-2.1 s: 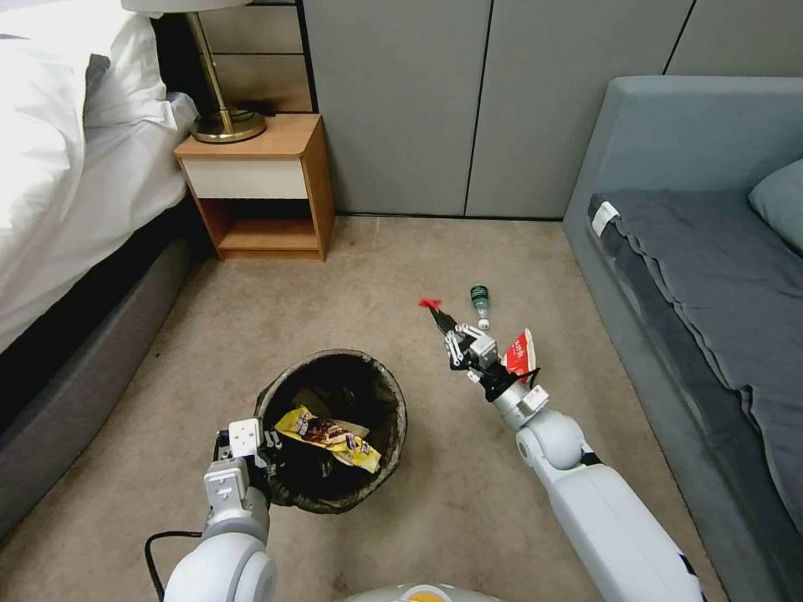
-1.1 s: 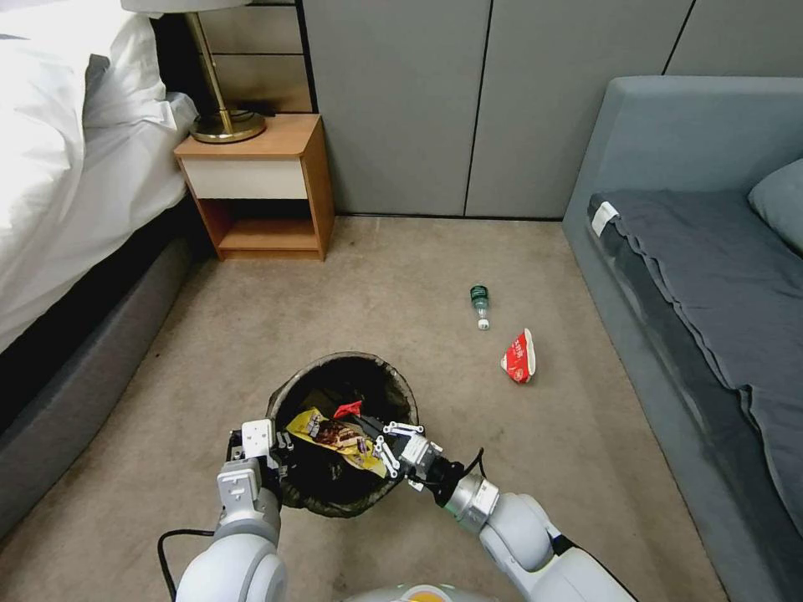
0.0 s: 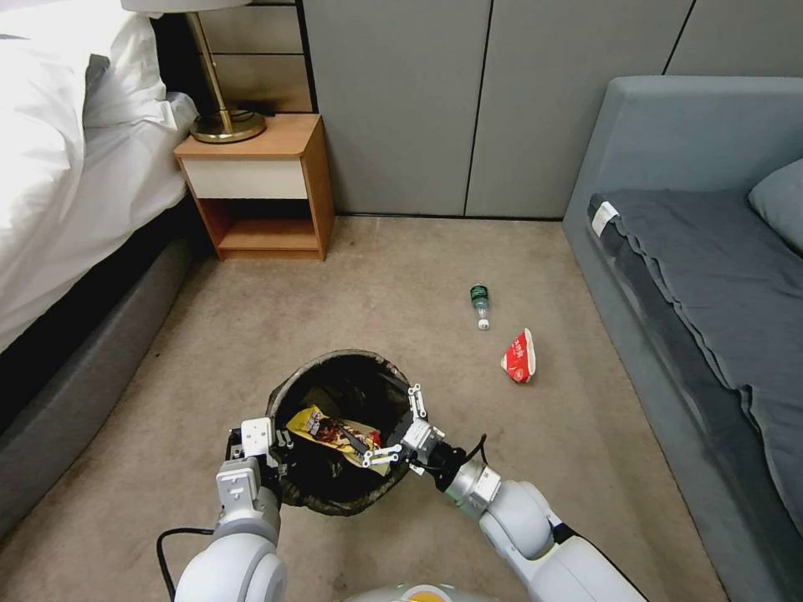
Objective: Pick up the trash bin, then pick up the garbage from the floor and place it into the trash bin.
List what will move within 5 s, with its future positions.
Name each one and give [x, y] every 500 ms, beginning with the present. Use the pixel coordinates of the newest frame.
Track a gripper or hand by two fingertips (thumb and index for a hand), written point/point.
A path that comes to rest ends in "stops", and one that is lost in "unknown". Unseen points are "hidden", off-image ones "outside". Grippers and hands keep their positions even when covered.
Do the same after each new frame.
crushed red paper cup: [519, 357] [519, 357] [519, 357] [519, 357] [519, 357] [522, 365] [532, 401] [537, 417] stops
plastic bottle with green label: [481, 306] [481, 306] [481, 306] [481, 306] [481, 306] [482, 312] [488, 338] [491, 351] stops
robot's right gripper: [379, 377]/[341, 428] [487, 318]/[423, 346] [596, 380]/[528, 388] [626, 382]/[554, 386] [632, 373]/[560, 376] [639, 367]/[566, 370] [644, 362]/[570, 364] [637, 351]/[563, 356] [622, 314]/[555, 318] [582, 325]/[530, 326] [569, 358]/[525, 360]

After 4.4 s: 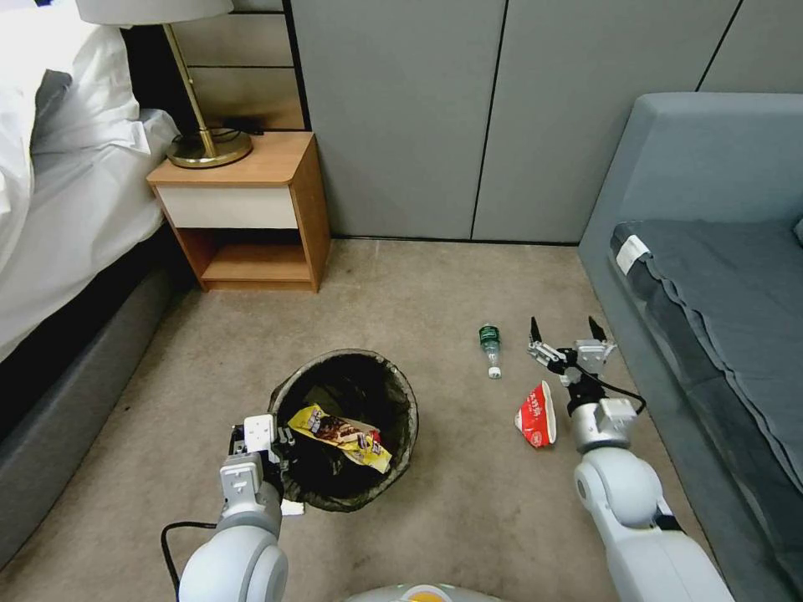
black-lined trash bin: [344, 430] [342, 428] [341, 426] [340, 426] [341, 427] [342, 429] [343, 429] [348, 434] [356, 439] [362, 443] [365, 440]
small red wrapper: [373, 436] [371, 434] [370, 432] [369, 431] [370, 433] [371, 435] [371, 435] [377, 440] [384, 446] [388, 452] [384, 455]
crushed red paper cup: [537, 416] [537, 416] [537, 416] [536, 417] [534, 417] [532, 418] [533, 406] [478, 391] [410, 377] [357, 370] [366, 388]
yellow snack wrapper: [340, 436] [339, 434] [337, 432] [337, 431] [338, 432] [339, 434] [339, 434] [345, 439] [354, 444] stops
robot's left gripper: [278, 412]/[278, 412] [277, 407]/[277, 407] [273, 407]/[273, 406] [274, 408]/[275, 408] [273, 410]/[273, 410] [276, 410]/[277, 410] [277, 409]/[277, 409] [278, 413]/[278, 413] [289, 418]/[289, 418] [300, 420]/[300, 420] [300, 415]/[301, 415]
robot's right gripper: [589, 319]/[534, 319] [568, 353]/[524, 354] [572, 374]/[529, 375] [567, 394]/[525, 394] [553, 413]/[520, 411] [539, 409]/[529, 408] [533, 396]/[533, 396] [527, 330]/[526, 330] [434, 280]/[434, 280] [355, 359]/[355, 359] [367, 377]/[367, 378]

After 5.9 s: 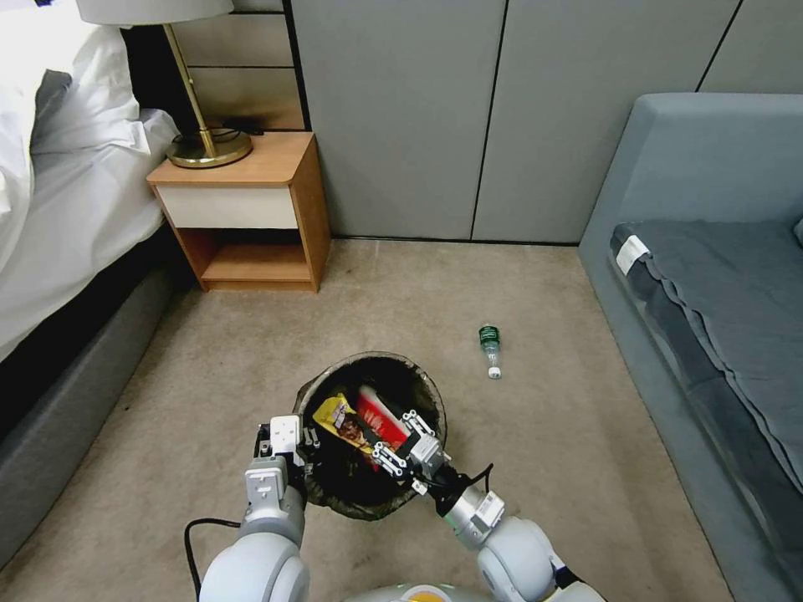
black-lined trash bin: [370, 435] [370, 436] [363, 438] [352, 428] stops
small red wrapper: [376, 460] [375, 459] [366, 459] [357, 449] stops
crushed red paper cup: [383, 420] [388, 410] [384, 414] [373, 406] stops
plastic bottle with green label: [491, 350] [491, 350] [491, 350] [491, 350] [491, 355] [496, 382] [501, 409] [505, 433] [507, 443] stops
robot's left gripper: [304, 411]/[305, 411] [305, 412]/[305, 412] [299, 416]/[300, 416] [286, 407]/[286, 407] stops
robot's right gripper: [379, 398]/[357, 420] [390, 371]/[344, 416] [474, 292]/[405, 324] [592, 328]/[519, 337] [597, 362]/[529, 367] [596, 360]/[528, 365] [597, 357]/[529, 363] [594, 347]/[525, 356] [583, 312]/[517, 319] [548, 334]/[495, 335] [546, 406]/[499, 410]

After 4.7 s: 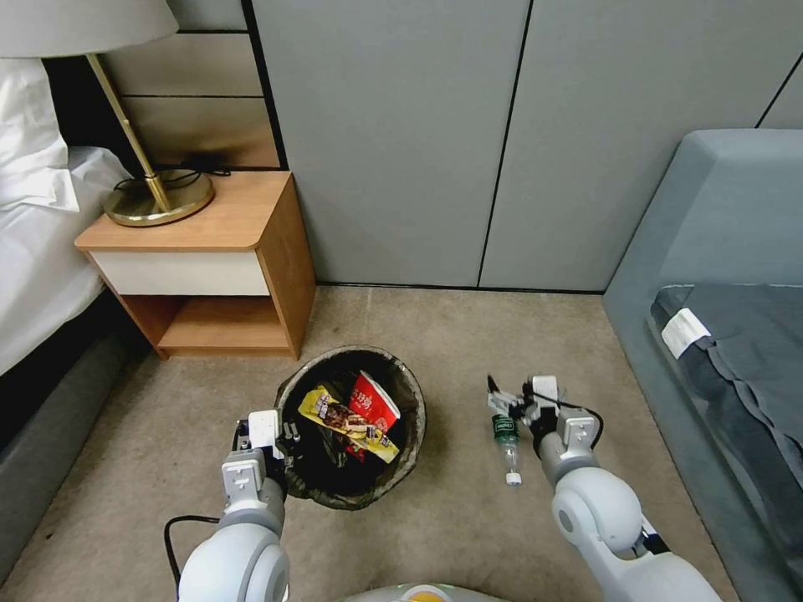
black-lined trash bin: [350, 428] [352, 428] [354, 429] [353, 430] [353, 430] [353, 431] [354, 431] [353, 432] [357, 435] [361, 438] [364, 438]
plastic bottle with green label: [507, 444] [507, 444] [507, 444] [507, 444] [507, 443] [508, 441] [512, 428] [499, 381] [435, 391] [372, 401] [363, 407]
robot's right gripper: [539, 371]/[490, 372] [548, 426]/[502, 431] [529, 436]/[486, 440] [528, 435]/[486, 438] [521, 430]/[492, 432] [511, 431]/[504, 432] [515, 428]/[511, 429] [504, 336]/[499, 337] [411, 332]/[405, 336] [363, 390]/[358, 396] [371, 399]/[365, 404]

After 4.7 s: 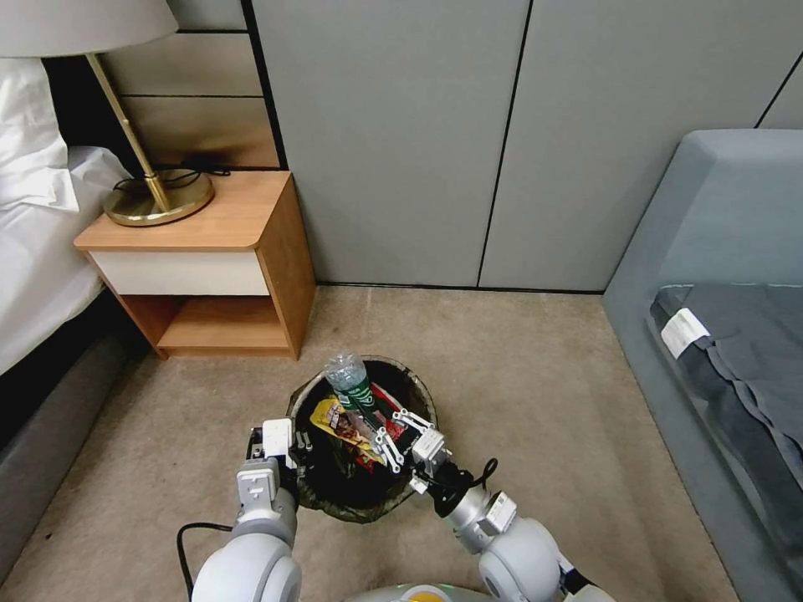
black-lined trash bin: [363, 439] [365, 438] [364, 436] [361, 439] [360, 439] [359, 434] [358, 431] [356, 431] [354, 428] stops
small red wrapper: [365, 460] [368, 459] [378, 450] [374, 452] [372, 453] [372, 447] [373, 445] [372, 445] [370, 440] stops
crushed red paper cup: [383, 415] [385, 414] [384, 411] [385, 413] [383, 414] [383, 408] [382, 404] stops
plastic bottle with green label: [360, 404] [365, 409] [343, 439] [339, 440] [338, 439] [338, 434] [337, 432] stops
yellow snack wrapper: [349, 429] [350, 428] [368, 410] [370, 413] [368, 415] [368, 410] [367, 407] stops
human hand on the right: outside outside outside outside outside outside outside outside [31, 71]/[44, 78] [74, 64]/[86, 70] [73, 64]/[86, 70]
robot's right gripper: [364, 396]/[359, 401] [374, 401]/[360, 414] [388, 399]/[349, 438] [397, 367]/[346, 417] [521, 305]/[449, 327] [550, 317]/[482, 327] [547, 317]/[480, 327] [545, 315]/[479, 325] stops

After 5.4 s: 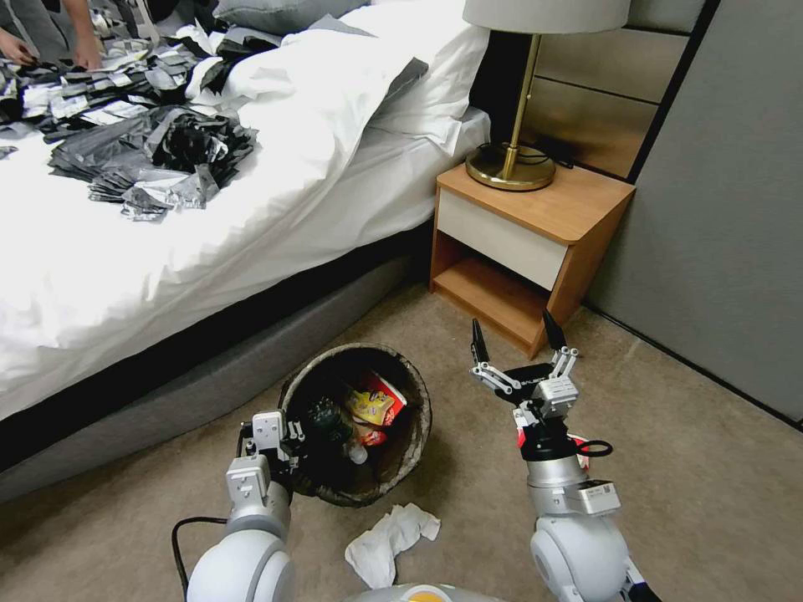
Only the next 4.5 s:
human hand on the right: [75, 64]/[87, 70] [75, 64]/[88, 70] [77, 64]/[88, 70] [78, 64]/[89, 70] [78, 64]/[89, 70] [74, 63]/[85, 70] [46, 60]/[58, 65] stops
robot's right gripper: [543, 311]/[477, 322] [545, 309]/[478, 320] [568, 296]/[500, 306] [590, 297]/[525, 301] [588, 322]/[532, 337] [560, 379]/[529, 421] [556, 424]/[532, 465] [553, 417]/[524, 450] [551, 415]/[521, 444] [540, 441]/[511, 471]

